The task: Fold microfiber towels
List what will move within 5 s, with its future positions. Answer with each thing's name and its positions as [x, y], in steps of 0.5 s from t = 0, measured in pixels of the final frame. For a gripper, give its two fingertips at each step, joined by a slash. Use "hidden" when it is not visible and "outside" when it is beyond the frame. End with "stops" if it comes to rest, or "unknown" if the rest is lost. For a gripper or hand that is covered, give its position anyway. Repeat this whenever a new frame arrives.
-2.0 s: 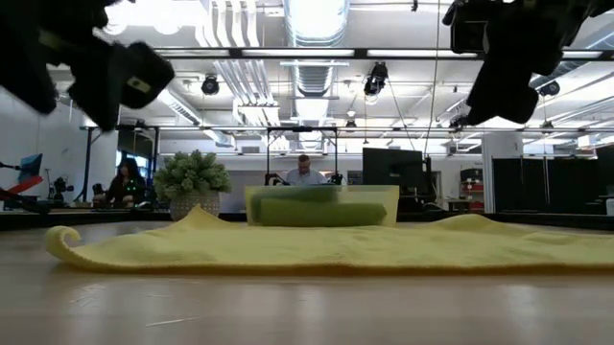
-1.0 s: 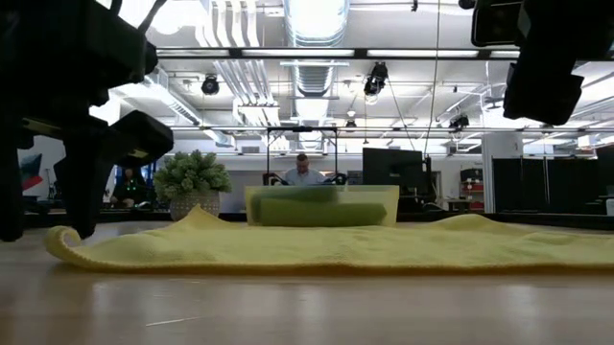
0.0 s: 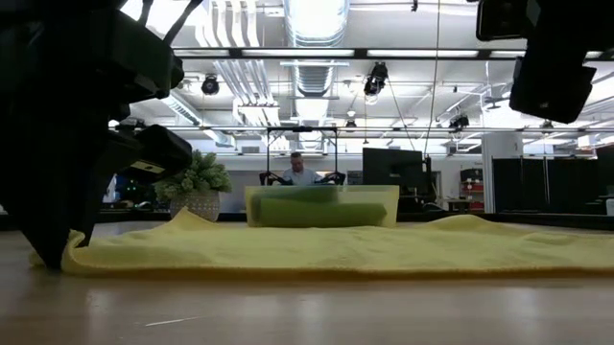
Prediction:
yellow microfiber towel: [338, 247] [336, 248] [336, 248] [334, 244] [332, 239] [333, 215] [337, 192] [337, 194] [338, 200] [341, 212] [343, 224]
robot's left gripper: [51, 270]/[49, 271] [41, 271]/[41, 271] [41, 270]/[40, 270] [35, 271]/[35, 271] [38, 241]/[38, 241] [68, 143]/[68, 143] [47, 171]/[47, 171] [74, 152]/[74, 152] [70, 160]/[70, 160] [112, 179]/[112, 179] [152, 176]/[152, 176]
robot's right gripper: [526, 82]/[520, 107] outside outside outside outside outside outside outside [606, 146]/[604, 147] [550, 175]/[549, 175] [525, 193]/[524, 193]

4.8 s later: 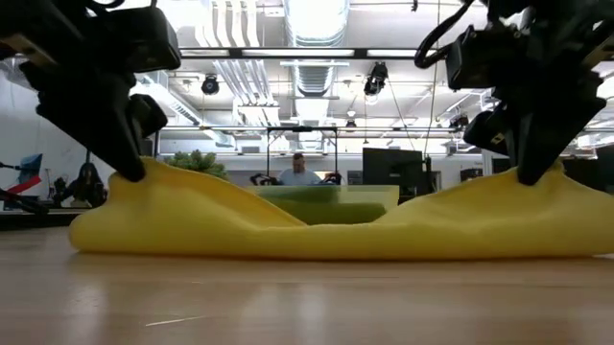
yellow microfiber towel: [341, 224] [346, 223] [347, 223] [347, 222] [343, 223] [352, 227] [352, 229] [352, 229] [352, 229] [352, 229] [328, 232]
robot's left gripper: [139, 177]/[139, 177] [154, 180]/[154, 180] [174, 179]/[174, 179] [192, 183]/[192, 183] [190, 202]/[190, 202] [190, 208]/[190, 211] [187, 186]/[191, 190] [215, 86]/[216, 78] [201, 162]/[202, 154] [195, 223]/[195, 223] [173, 232]/[173, 231]
robot's right gripper: [524, 184]/[523, 184] [515, 196]/[514, 196] [486, 199]/[486, 199] [477, 202]/[477, 202] [468, 202]/[468, 202] [478, 211]/[478, 211] [455, 181]/[454, 181] [426, 37]/[431, 50] [426, 30]/[428, 53] [459, 192]/[459, 192] [468, 247]/[468, 247]

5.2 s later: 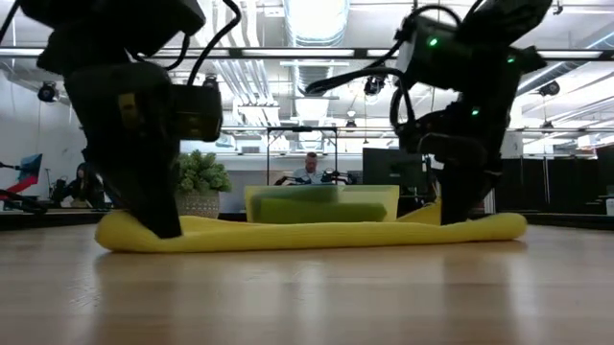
yellow microfiber towel: [313, 233] [293, 239] [293, 239] [295, 239] [295, 240] [261, 247] [246, 253] [231, 260] [230, 265] [254, 273] [331, 276]
robot's left gripper: [174, 242]/[174, 242] [250, 159]/[250, 159] [280, 164]/[280, 164] [325, 188]/[325, 188] [326, 242]/[326, 242] [301, 235]/[301, 235] [287, 244]/[287, 244] [345, 191]/[345, 191] [335, 247]/[335, 247] [303, 262]/[303, 262] [297, 232]/[297, 232]
robot's right gripper: [447, 239]/[447, 239] [418, 202]/[418, 202] [356, 112]/[356, 112] [266, 161]/[266, 161] [227, 237]/[227, 237] [299, 264]/[299, 264] [441, 273]/[441, 273] [275, 132]/[275, 132] [275, 250]/[275, 250] [378, 286]/[378, 286] [481, 273]/[481, 273]

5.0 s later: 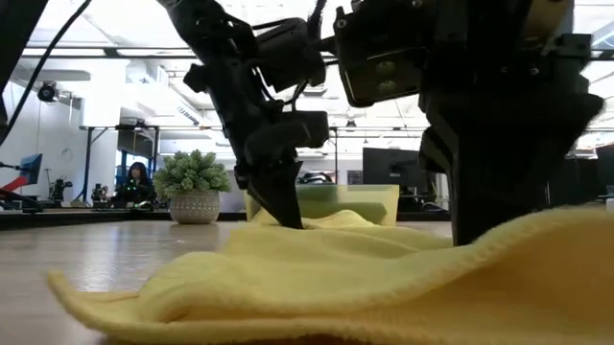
yellow microfiber towel: [331, 276] [331, 274] [331, 274] [331, 274] [331, 274] [343, 275] [355, 275] [365, 276] [365, 277] [362, 278] [341, 211]
robot's left gripper: [297, 232]/[297, 232] [288, 172]/[288, 172] outside [70, 72]/outside [214, 214]/[47, 239] [199, 278]/[47, 333] [146, 308]/[139, 312] [162, 299]/[162, 300] [160, 298]/[160, 298] [146, 305]/[146, 305] [146, 181]/[146, 181]
robot's right gripper: [481, 273]/[481, 273] [366, 113]/[366, 113] [508, 42]/[508, 42] outside outside outside outside outside/[588, 174] outside/[507, 270] outside/[599, 327] [612, 242]/[611, 242]

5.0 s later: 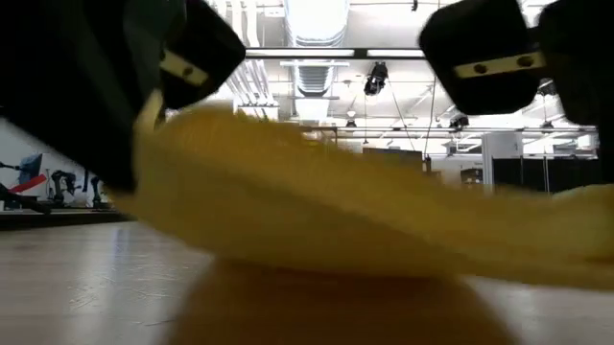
yellow microfiber towel: [341, 211] [331, 149] [331, 172] [283, 193] [252, 197] [253, 200] [266, 207] [278, 212] [285, 214] [293, 216] [294, 219]
robot's left gripper: [146, 181]/[146, 181] [130, 109]/[130, 109] [156, 100]/[156, 100] [168, 161]/[168, 161] [178, 137]/[178, 137] [216, 163]/[216, 163] [238, 164]/[238, 164] [264, 164]/[264, 164] [275, 174]/[275, 174] [284, 183]/[284, 183] [283, 181]/[285, 182]
robot's right gripper: [612, 242]/[611, 242] outside [527, 99]/[527, 99] [427, 167]/[427, 167] [367, 140]/[367, 140] [363, 152]/[363, 152] [359, 158]/[359, 158] [360, 167]/[360, 167] [370, 176]/[370, 176] [370, 180]/[370, 180] [378, 190]/[381, 190]

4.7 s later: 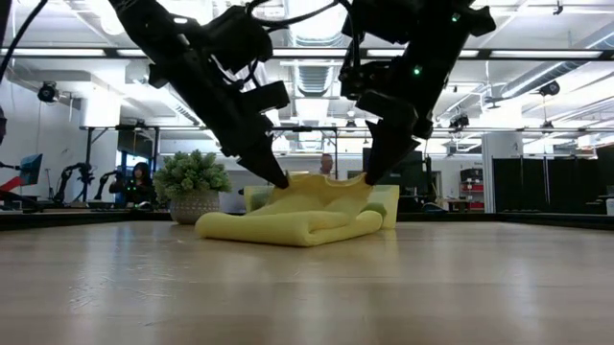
yellow microfiber towel: [296, 217] [293, 221] [295, 225] [318, 226] [341, 226] [341, 226] [341, 226] [341, 227] [348, 228] [340, 223] [326, 168]
robot's left gripper: [285, 183]/[285, 183] [281, 170]/[285, 172] [214, 229]/[217, 228] [217, 232]/[220, 228] [241, 237]/[244, 227] [241, 197]/[237, 191] [289, 175]/[278, 181] [284, 239]/[270, 253] [258, 294]/[248, 311] [255, 282]/[255, 283] [267, 105]/[267, 105]
robot's right gripper: [370, 183]/[370, 183] [373, 183]/[380, 182] [337, 190]/[345, 193] [341, 207]/[345, 208] [372, 223]/[376, 223] [377, 151]/[376, 154] [414, 203]/[394, 200] [417, 254]/[401, 244] [423, 270]/[412, 262] [412, 246]/[412, 246] [392, 101]/[392, 101]

